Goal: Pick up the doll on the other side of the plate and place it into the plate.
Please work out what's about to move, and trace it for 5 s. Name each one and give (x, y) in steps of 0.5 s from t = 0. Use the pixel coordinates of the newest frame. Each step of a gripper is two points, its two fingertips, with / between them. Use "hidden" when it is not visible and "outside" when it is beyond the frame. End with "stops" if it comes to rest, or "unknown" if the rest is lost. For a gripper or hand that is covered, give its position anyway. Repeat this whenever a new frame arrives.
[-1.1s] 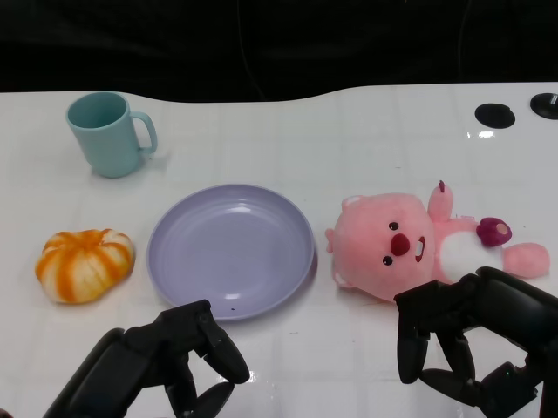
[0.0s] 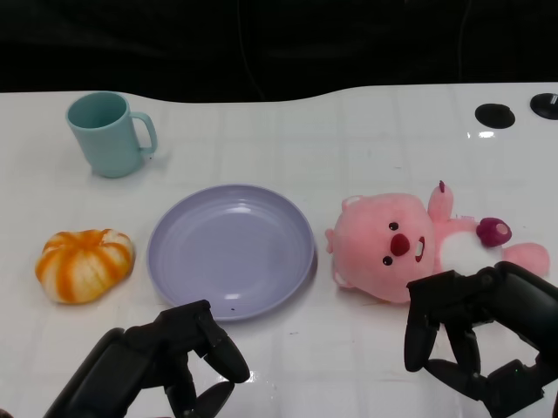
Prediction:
pink plush doll: (424, 250) (424, 250) (424, 250) (424, 250) (424, 250) (425, 243) (426, 231) (414, 228) (414, 227) (416, 201) (382, 179)
left gripper: (232, 383)/(245, 380) (235, 382)/(248, 380) (236, 382)/(249, 380) (234, 382)/(247, 379) (232, 382)/(245, 379) (232, 385)/(245, 382) (231, 396)/(244, 392) (236, 399)/(250, 396) (236, 390)/(250, 387) stops
right gripper: (425, 364)/(412, 370) (411, 310)/(385, 279) (437, 290)/(425, 194) (443, 288)/(436, 184) (437, 282)/(433, 198) (435, 269)/(433, 205) (434, 251)/(435, 197) (423, 248)/(420, 192) (422, 247)/(419, 191) (424, 224)/(425, 171) (392, 203)/(390, 146)

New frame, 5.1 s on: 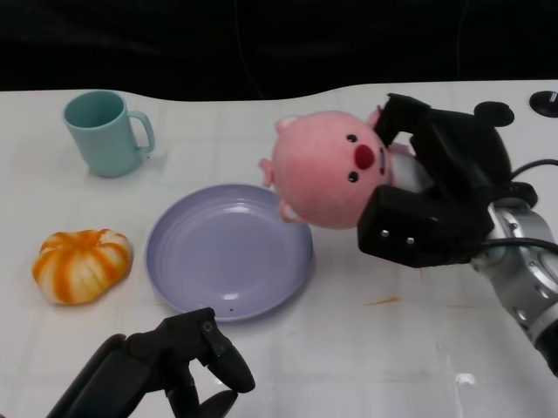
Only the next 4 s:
pink plush doll: (373, 175) (303, 191) (247, 209) (243, 227) stops
left gripper: (236, 392)/(251, 389) (254, 400)/(271, 398) (268, 405)/(288, 405) (268, 403)/(289, 403) (270, 399)/(291, 399) (267, 398)/(288, 398) (260, 396)/(281, 396) (252, 395)/(272, 395) (245, 393)/(263, 393)
right gripper: (384, 199)/(381, 141) (315, 213)/(314, 157) (258, 225)/(256, 167) (255, 228)/(240, 155) (275, 224)/(254, 146) (331, 271)/(304, 211) (369, 301)/(342, 260) (395, 321)/(372, 300) (420, 341)/(403, 339)

